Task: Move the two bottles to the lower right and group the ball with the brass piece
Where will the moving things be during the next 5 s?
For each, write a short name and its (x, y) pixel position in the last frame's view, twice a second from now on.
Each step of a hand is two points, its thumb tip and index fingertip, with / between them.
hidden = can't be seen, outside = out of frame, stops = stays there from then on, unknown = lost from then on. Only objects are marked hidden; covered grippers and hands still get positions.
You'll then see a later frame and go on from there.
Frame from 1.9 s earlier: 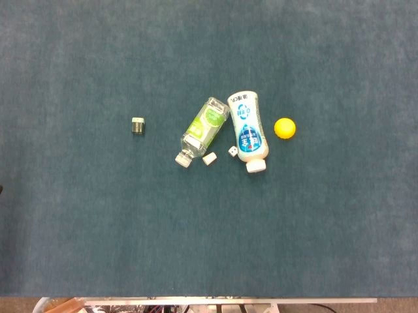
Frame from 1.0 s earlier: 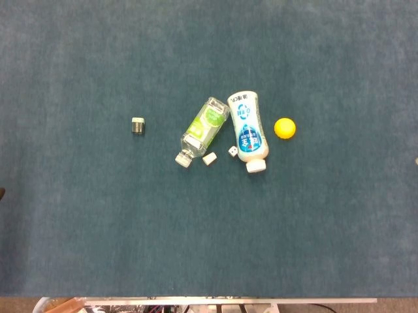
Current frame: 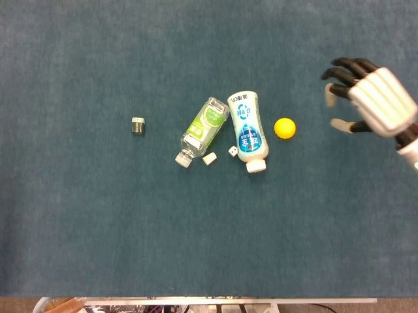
white bottle with blue label: (248, 130) (248, 130) (248, 130) (248, 130) (248, 130) (248, 132) (251, 134) (260, 136) (262, 137) (266, 139) (266, 132)
right robot hand: (332, 122)/(330, 104) (286, 128)/(276, 116) (273, 136)/(227, 110) (270, 139)/(222, 115) (267, 143)/(219, 123) (265, 146)/(226, 131) (269, 148)/(236, 135) (278, 149)/(246, 136) (280, 151)/(246, 139) (279, 151)/(248, 139) (278, 144)/(249, 130)

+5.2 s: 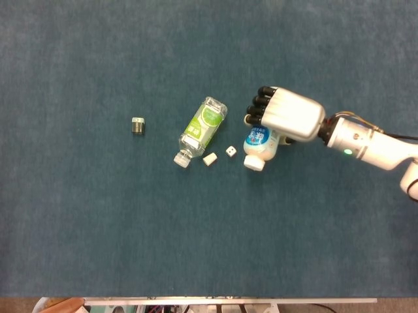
white bottle with blue label: (266, 127) (290, 150) (319, 186) (327, 203) stops
right robot hand: (277, 140)/(250, 125) (304, 165)/(273, 147) (333, 201)/(301, 181) (339, 216)/(303, 195) (332, 205)/(278, 174) (304, 159)/(255, 129) (266, 127)/(222, 99) (237, 123)/(193, 96) (224, 127)/(186, 106) (218, 134)/(187, 115) (218, 137)/(194, 121)

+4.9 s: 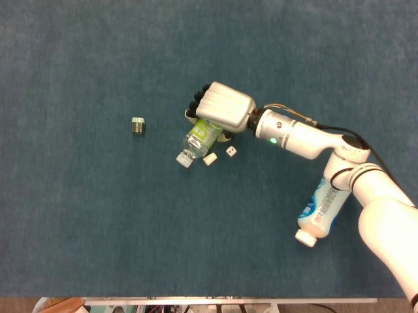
clear bottle with green label: (205, 132) (212, 126) (220, 118) (234, 130) (249, 158) (270, 180) (287, 191) (288, 195) stops
right robot hand: (217, 138)/(193, 121) (222, 134)/(200, 116) (229, 128)/(209, 107) (242, 142)/(223, 119) (259, 168)/(237, 146) (280, 190)/(257, 169) (299, 201)/(275, 180) (306, 203)/(266, 177) (310, 189)/(254, 155) (296, 150)/(268, 125) (294, 143)/(272, 125)

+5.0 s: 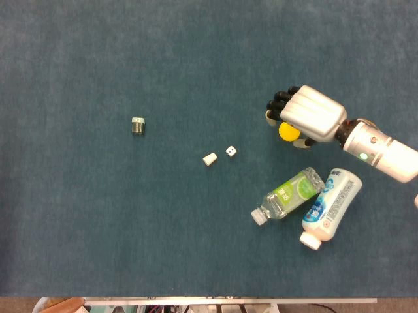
yellow ball: (289, 130) (289, 130) (289, 130) (289, 130) (288, 130) (277, 121) (242, 110) (208, 112) (204, 134) (195, 135) (192, 139)
right robot hand: (294, 143)/(272, 125) (301, 145)/(279, 130) (302, 140)/(281, 124) (298, 138)/(277, 123) (297, 138)/(277, 124) (285, 131)/(267, 114) (250, 119)/(232, 102) (216, 122)/(199, 104) (212, 142)/(195, 127) (213, 138)/(182, 114) (224, 113)/(181, 68)

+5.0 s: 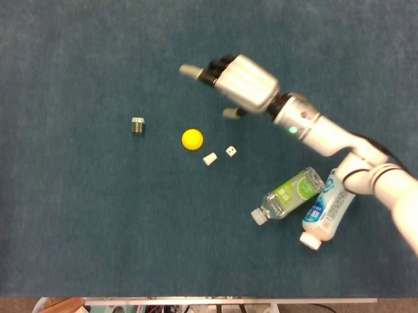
left robot hand: outside (51, 162)/(53, 125) (90, 145)/(93, 115) (112, 131)/(117, 100) (124, 136)/(130, 105) (130, 137)/(134, 107) (135, 138)/(138, 111) (136, 137)/(138, 114) (139, 136)/(140, 115) (139, 135)/(139, 116) (138, 135)/(137, 118)
right robot hand: (224, 113)/(181, 68) (271, 76)/(240, 30) (340, 72)/(315, 16) (354, 74)/(336, 18) (353, 77)/(335, 21) (355, 78)/(338, 22) (357, 79)/(340, 24) (359, 80)/(342, 25) stops

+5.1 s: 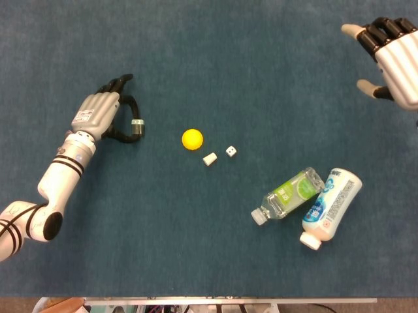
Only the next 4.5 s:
small brass piece: (137, 127) (148, 132) (164, 142) (173, 148) (181, 149) (187, 152) stops
left robot hand: (138, 136)/(137, 118) (148, 141)/(147, 123) (163, 151)/(164, 133) (172, 157)/(174, 140) (180, 158)/(182, 140) (186, 161)/(188, 142) (181, 157)/(188, 126) (151, 145)/(164, 93) (72, 136)/(76, 82) outside
right robot hand: (358, 83)/(343, 27) (362, 80)/(349, 24) (366, 78)/(354, 22) (368, 80)/(356, 23) (370, 81)/(358, 25) (370, 82)/(359, 25) (375, 80)/(365, 23) (383, 74)/(377, 16) outside outside

